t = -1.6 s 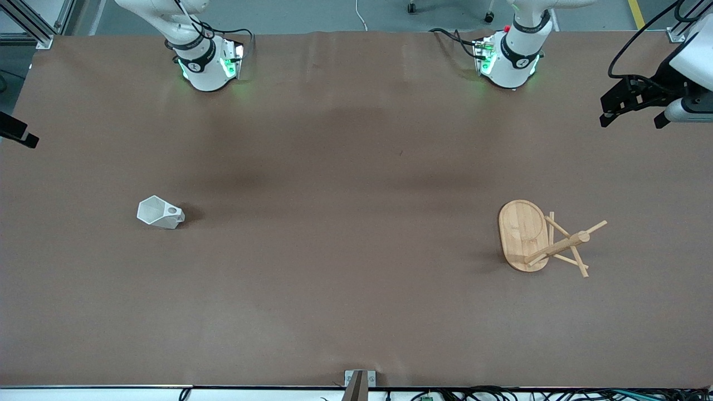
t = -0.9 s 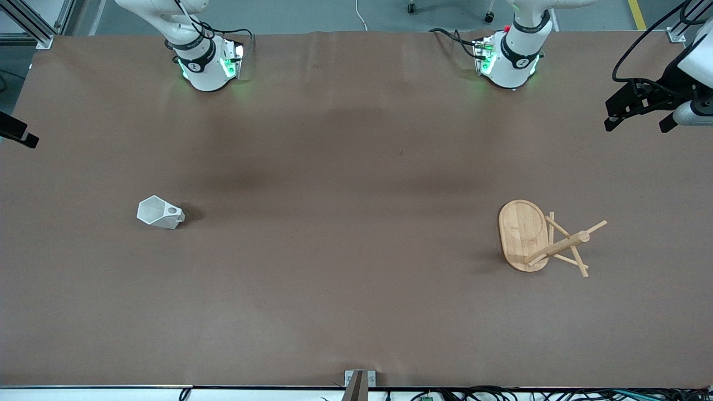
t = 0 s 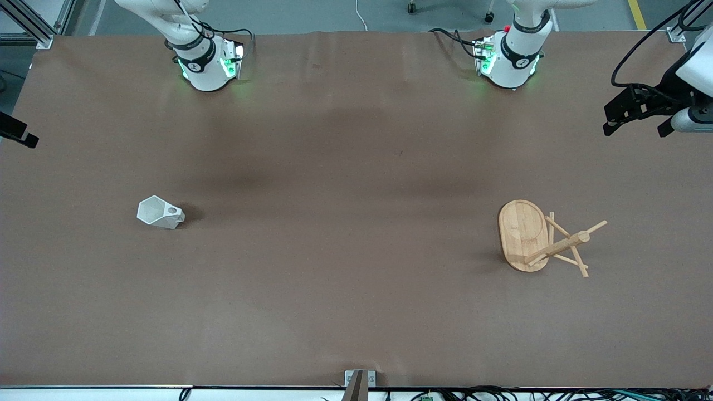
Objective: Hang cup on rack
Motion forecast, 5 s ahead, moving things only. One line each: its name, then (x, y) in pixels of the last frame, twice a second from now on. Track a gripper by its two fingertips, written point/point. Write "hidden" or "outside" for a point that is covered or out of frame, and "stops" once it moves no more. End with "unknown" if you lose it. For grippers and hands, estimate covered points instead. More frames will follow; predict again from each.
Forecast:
white faceted cup: (160, 212) (160, 212) (160, 212) (160, 212) (160, 212) (160, 212) (160, 212) (156, 212) (186, 199) (234, 179) (283, 160)
robot's left gripper: (607, 132)/(658, 133) (607, 132)/(657, 133) (605, 132)/(656, 133) (603, 132)/(653, 134) (604, 132)/(654, 134) (601, 132)/(650, 134) (600, 132)/(649, 134) (593, 134)/(641, 137) (572, 136)/(618, 142) (518, 123)/(564, 137) (436, 81)/(476, 107)
robot's right gripper: outside/(34, 143) outside/(34, 143) (7, 149)/(49, 155) (80, 188)/(112, 194) (120, 204)/(148, 208) (130, 209)/(153, 213) (138, 207)/(153, 209) (140, 212)/(142, 212) (129, 201)/(131, 201) (186, 192)/(187, 192) (270, 163)/(271, 162)

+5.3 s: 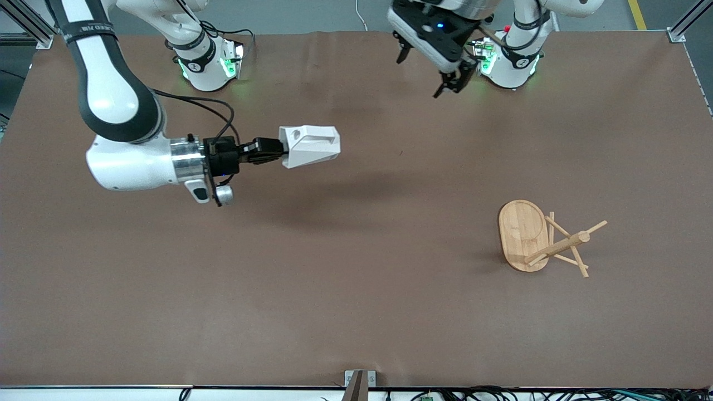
white faceted cup: (309, 146) (332, 133) (336, 133) (337, 133) (338, 134) (341, 141) (345, 147) (350, 154) (380, 181) (421, 202) (460, 207)
robot's left gripper: (401, 63)/(435, 95) (363, 72)/(380, 109) (354, 95)/(364, 132) (348, 109)/(358, 146) (347, 119)/(355, 153) (347, 123)/(353, 150) (350, 127)/(357, 155) (361, 138)/(369, 166) (387, 161)/(400, 188) (412, 176)/(438, 195) (448, 181)/(478, 192)
robot's right gripper: (300, 147)/(301, 146) (325, 134)/(325, 133) (329, 134)/(329, 133) (329, 134)/(329, 133) (330, 135)/(330, 134) (330, 137)/(330, 136) (328, 134)/(330, 130) (283, 159)/(288, 150) (194, 179)/(216, 179) (91, 182)/(123, 187) (20, 138)/(62, 146)

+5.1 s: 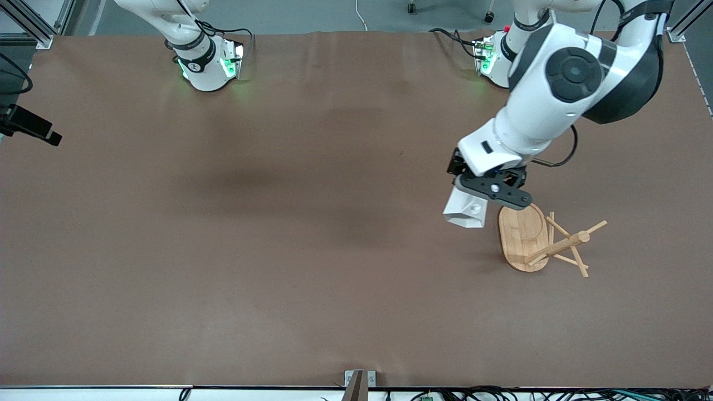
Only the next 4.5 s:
white faceted cup: (467, 206) (492, 209) (508, 213) (516, 219) (528, 223) (537, 227) (542, 236) stops
robot's left gripper: (457, 182)/(486, 192) (498, 188)/(525, 198) (502, 192)/(528, 204) (508, 198)/(533, 210) (517, 202)/(543, 214) (532, 206)/(557, 218) (535, 209)/(566, 222) (551, 198)/(590, 210) (568, 154)/(613, 161) (582, 127)/(633, 131)

